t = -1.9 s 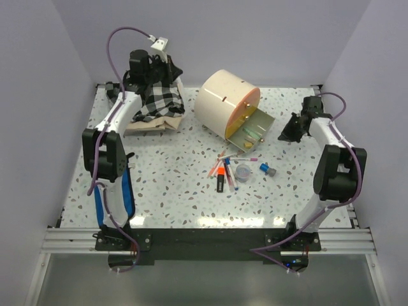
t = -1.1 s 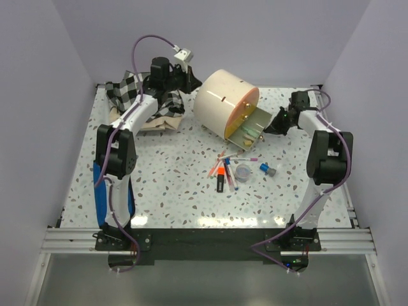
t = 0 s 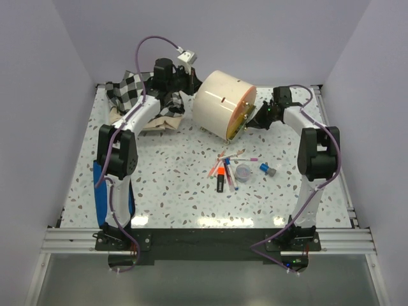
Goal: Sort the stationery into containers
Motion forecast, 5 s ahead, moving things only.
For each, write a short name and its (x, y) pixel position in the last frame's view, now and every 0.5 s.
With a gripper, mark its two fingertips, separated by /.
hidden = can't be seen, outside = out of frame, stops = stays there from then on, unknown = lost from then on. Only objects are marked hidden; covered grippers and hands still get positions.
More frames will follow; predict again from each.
yellow drawer: (233, 116) (233, 116) (233, 116) (233, 116) (233, 116) (233, 116) (233, 116) (236, 118) (243, 120) (249, 123) (251, 124)
robot's left gripper: (205, 85)/(205, 85) (205, 86)/(205, 86) (198, 83)/(200, 84) (186, 78)/(197, 83) (183, 79)/(194, 85) (182, 79)/(194, 84) (181, 79)/(193, 84) (181, 79)/(193, 84) (181, 78)/(193, 83) stops
robot's right gripper: (247, 125)/(247, 125) (245, 125)/(245, 125) (249, 124)/(253, 127) (257, 124)/(263, 122) (247, 119)/(252, 113) (243, 118)/(247, 112) (242, 119)/(246, 115) (243, 119)/(246, 116) (255, 127)/(258, 124) (263, 134)/(266, 131) (270, 143)/(276, 136)

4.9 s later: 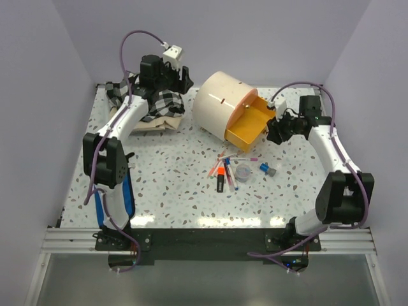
small blue and grey cylinder: (268, 170) (268, 170) (268, 170) hidden hidden hidden (267, 127) (259, 111) (250, 122) (246, 132) (242, 132)
robot's left gripper: (180, 77)/(193, 83) (175, 71)/(189, 77) (173, 76)/(187, 82) (173, 75)/(187, 82) (173, 75)/(187, 82) (173, 75)/(187, 82) (175, 73)/(189, 80) (175, 73)/(189, 80) (174, 74)/(188, 81) (174, 74)/(189, 81) (169, 81)/(187, 89)
robot's right gripper: (267, 138)/(273, 131) (273, 166)/(276, 158) (272, 175)/(274, 166) (265, 176)/(267, 166) (266, 177)/(268, 168) (271, 170)/(273, 164) (265, 134)/(269, 128) (256, 116)/(260, 110) (250, 123)/(256, 116) (256, 145)/(262, 131) (249, 180)/(255, 163)

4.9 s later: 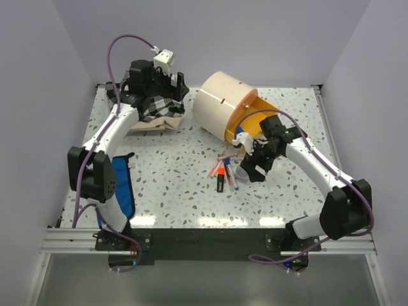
small blue and grey cylinder: (243, 133) (233, 132) (228, 131) stops
small clear round jar: (243, 172) (243, 172) (243, 172) (243, 172) (243, 172) (243, 172) hidden hidden hidden (249, 120) (249, 121)
robot's left gripper: (170, 81)/(188, 89) (164, 77)/(183, 85) (164, 78)/(183, 87) (165, 78)/(184, 87) (165, 79)/(184, 87) (165, 80)/(184, 89) (167, 77)/(186, 86) (170, 74)/(188, 83) (168, 72)/(186, 80) (171, 76)/(188, 84) (176, 69)/(192, 76)
robot's right gripper: (251, 180)/(256, 164) (241, 179)/(249, 160) (244, 188)/(253, 170) (238, 182)/(246, 165) (237, 179)/(245, 164) (240, 180)/(246, 168) (241, 146)/(249, 132) (244, 125)/(253, 113) (246, 124)/(255, 113) (243, 122)/(256, 109) (267, 121)/(268, 121)

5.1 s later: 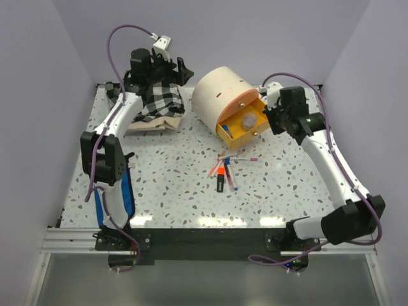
yellow drawer: (245, 124) (245, 124) (245, 124) (238, 119) (234, 116) (231, 114) stops
small clear round jar: (249, 121) (249, 121) (249, 121) (242, 115) hidden hidden hidden hidden hidden hidden hidden
robot's left gripper: (177, 65)/(193, 73) (189, 67)/(191, 68) (196, 73)/(197, 73) (200, 75)/(200, 75) (201, 76)/(201, 76) (201, 78)/(201, 78) (188, 71)/(194, 74) stops
robot's right gripper: (272, 124)/(272, 124) (271, 139)/(271, 139) (262, 131)/(262, 131) (253, 121)/(253, 121) (245, 115)/(245, 115) (241, 113)/(241, 113) (247, 119)/(257, 116) (245, 116)/(253, 112) (238, 109)/(246, 106) (239, 108)/(246, 106) (240, 105)/(244, 104)

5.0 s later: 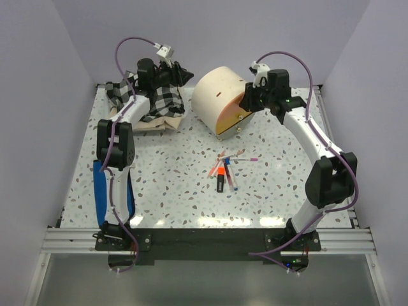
orange drawer: (234, 101) (236, 103) (243, 110) stops
white marker with blue cap: (232, 174) (232, 174) (232, 174) (232, 174) (232, 174) (231, 174) (230, 174) (229, 175) (229, 157) (228, 120) (233, 99)
thin orange pen: (216, 164) (216, 164) (216, 164) (216, 164) (216, 164) (215, 164) (214, 164) (213, 164) (204, 160) (192, 155) (187, 153)
robot's left gripper: (187, 71)/(193, 74) (186, 70)/(193, 74) (186, 70)/(193, 74) (186, 70)/(193, 74) (170, 61)/(185, 67) (140, 60)/(160, 63) (118, 83)/(139, 82) (114, 92)/(135, 90) (117, 94)/(137, 93) (154, 101)/(172, 107) (172, 129)/(187, 141)
robot's right gripper: (240, 105)/(244, 104) (242, 107)/(246, 106) (257, 117)/(257, 117) (254, 124)/(260, 122) (245, 159)/(251, 154) (233, 173)/(238, 170) (232, 181)/(238, 177) (234, 187)/(239, 184) (236, 186)/(236, 186) (230, 142)/(231, 141) (261, 92)/(262, 91)

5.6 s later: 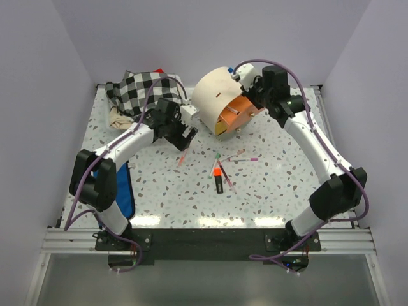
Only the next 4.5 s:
white marker with blue cap: (242, 83) (239, 91) (239, 97) (244, 90) (255, 87) (263, 85) (254, 87) (249, 87) stops
robot's left gripper: (174, 132)/(188, 146) (174, 128)/(189, 142) (174, 128)/(189, 141) (174, 126)/(189, 139) (175, 112)/(192, 125) (163, 95)/(181, 107) (165, 99)/(183, 111) (175, 130)/(189, 143) (173, 148)/(184, 156) (180, 153)/(182, 155)
robot's right gripper: (252, 94)/(253, 93) (253, 95)/(254, 94) (256, 98)/(256, 96) (260, 99)/(263, 88) (269, 84)/(280, 72) (272, 95)/(284, 95) (270, 99)/(281, 102) (283, 116)/(297, 119) (285, 126)/(300, 129) (285, 129)/(299, 131)

